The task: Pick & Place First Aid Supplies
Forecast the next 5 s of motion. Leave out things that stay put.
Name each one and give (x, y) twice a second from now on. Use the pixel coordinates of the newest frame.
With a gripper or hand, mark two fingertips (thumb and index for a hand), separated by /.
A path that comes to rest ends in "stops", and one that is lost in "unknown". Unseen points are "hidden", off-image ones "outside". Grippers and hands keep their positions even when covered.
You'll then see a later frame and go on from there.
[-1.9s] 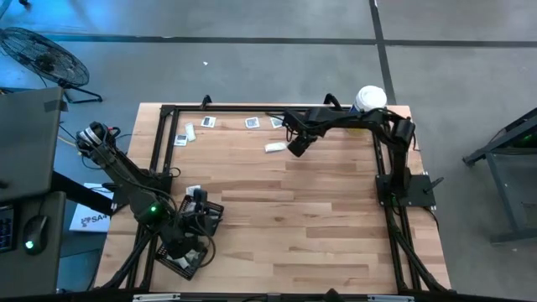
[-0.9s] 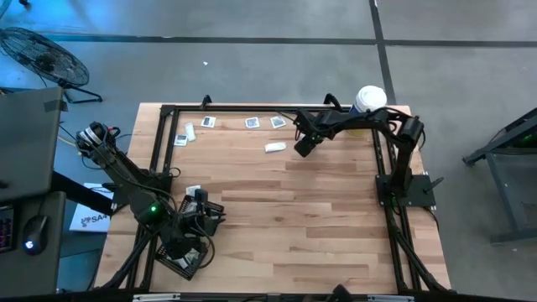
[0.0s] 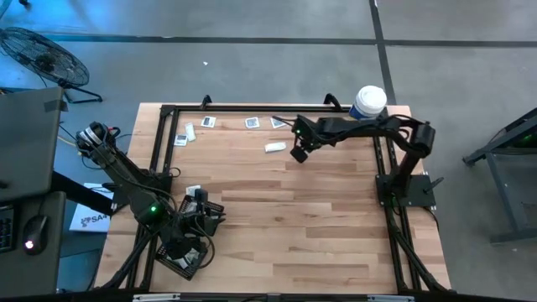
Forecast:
small square wipe packet: hidden hidden hidden hidden hidden (282, 156) (277, 168) (272, 179) (268, 185) (266, 189) (246, 201)
robot's left gripper: (225, 215)/(225, 218) (225, 215)/(225, 218) (225, 215)/(225, 219) (225, 215)/(225, 219) (233, 194)/(233, 198) (254, 192)/(255, 195) (265, 190)/(266, 192) (266, 185)/(267, 190) (265, 179)/(267, 187) (266, 190)/(266, 190) (253, 198)/(253, 199)
robot's right gripper: (306, 143)/(307, 143) (313, 141)/(319, 138) (316, 143)/(322, 141) (315, 145)/(318, 143) (314, 143)/(314, 143) (290, 168)/(291, 168) (280, 184)/(280, 184) (278, 182)/(278, 182) (274, 187)/(274, 187) (271, 190)/(271, 189) (272, 195)/(276, 188)

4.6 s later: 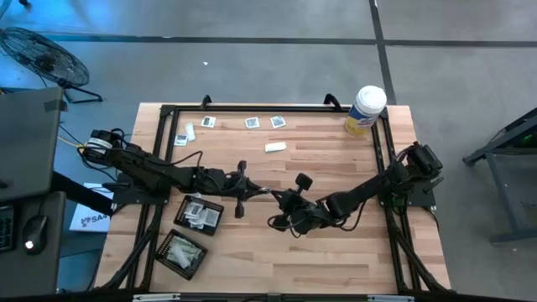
small square wipe packet: (265, 190) (242, 204) (197, 221) (196, 220) hidden (195, 213) stops
robot's left gripper: (266, 192)/(266, 193) (244, 203)/(244, 203) (196, 208)/(196, 208) (192, 207)/(193, 209) (199, 216)/(200, 220) (222, 187)/(223, 191) (253, 163)/(255, 167) (267, 153)/(272, 162) (268, 147)/(273, 155) (265, 149)/(270, 156) (266, 155)/(266, 155)
robot's right gripper: (271, 190)/(271, 190) (271, 197)/(276, 188) (270, 197)/(275, 187) (269, 193)/(273, 184) (268, 195)/(273, 187) (268, 205)/(271, 197) (273, 214)/(276, 204) (286, 215)/(293, 201) (291, 213)/(297, 201) stops

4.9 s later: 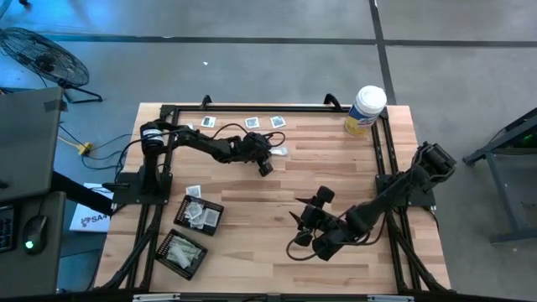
white gauze roll: (278, 151) (256, 176) (223, 219) (190, 255) (183, 254) stops
robot's left gripper: (265, 155)/(266, 156) (257, 162)/(257, 163) (213, 214)/(213, 214) (177, 257)/(177, 257) (172, 250)/(172, 252) (181, 238)/(182, 245) (222, 167)/(226, 172) (203, 135)/(208, 137) (191, 130)/(197, 131) (190, 130)/(195, 131) (187, 132)/(192, 133)

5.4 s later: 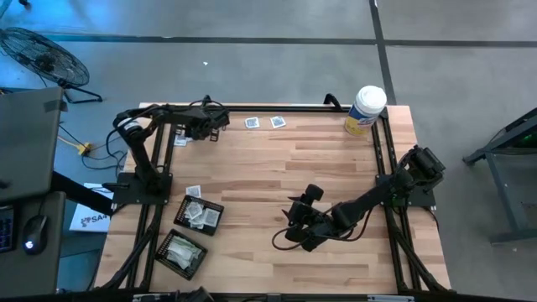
white gauze roll: (190, 133) hidden hidden hidden hidden (179, 259) stops
robot's left gripper: (188, 134)/(191, 135) (192, 138)/(192, 138) (206, 144)/(206, 144) (201, 190)/(201, 190) (183, 249)/(183, 249) (180, 254)/(180, 254) (178, 252)/(178, 252) (183, 232)/(183, 240) (205, 182)/(209, 189) (191, 146)/(199, 148) (181, 138)/(188, 137)
robot's right gripper: (283, 209)/(288, 198) (283, 209)/(288, 198) (283, 208)/(289, 197) (282, 207)/(288, 196) (281, 203)/(287, 192) (277, 196)/(283, 185) (270, 196)/(275, 186) stops

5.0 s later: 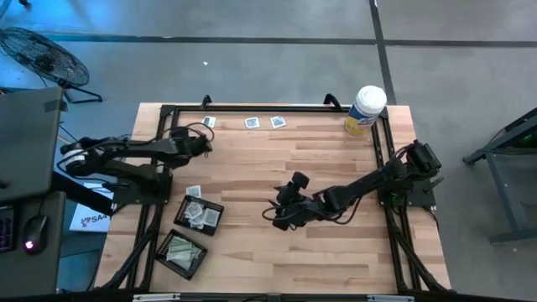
robot's left gripper: (181, 138)/(188, 137) (181, 139)/(188, 138) (181, 141)/(188, 140) (185, 143)/(186, 143) (189, 143)/(189, 143) (214, 151)/(214, 151) (220, 150)/(220, 151) (221, 149)/(227, 152) (217, 146)/(223, 147) (222, 144)/(229, 145) (232, 141)/(238, 143)

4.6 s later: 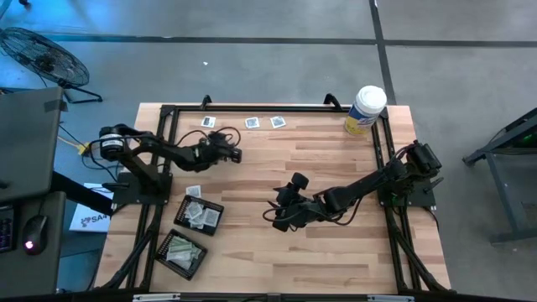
human hand: outside outside outside outside outside outside outside outside (300, 300)/(304, 293) (300, 292)/(309, 285) (302, 285)/(309, 276)
robot's left gripper: (227, 142)/(233, 144) (228, 141)/(235, 143) (230, 145)/(236, 147) (235, 148)/(235, 148) (240, 162)/(240, 162) (216, 219)/(216, 219) (209, 222)/(209, 222) (211, 219)/(211, 224) (218, 208)/(218, 217) (224, 189)/(225, 197) (223, 184)/(226, 192)
robot's right gripper: (268, 201)/(273, 190) (268, 201)/(273, 190) (268, 201)/(273, 190) (268, 201)/(273, 190) (268, 202)/(273, 190) (268, 201)/(273, 190) (265, 197)/(270, 186) (271, 150)/(279, 142) (273, 131)/(281, 125) (272, 131)/(277, 122) (285, 124)/(287, 118)

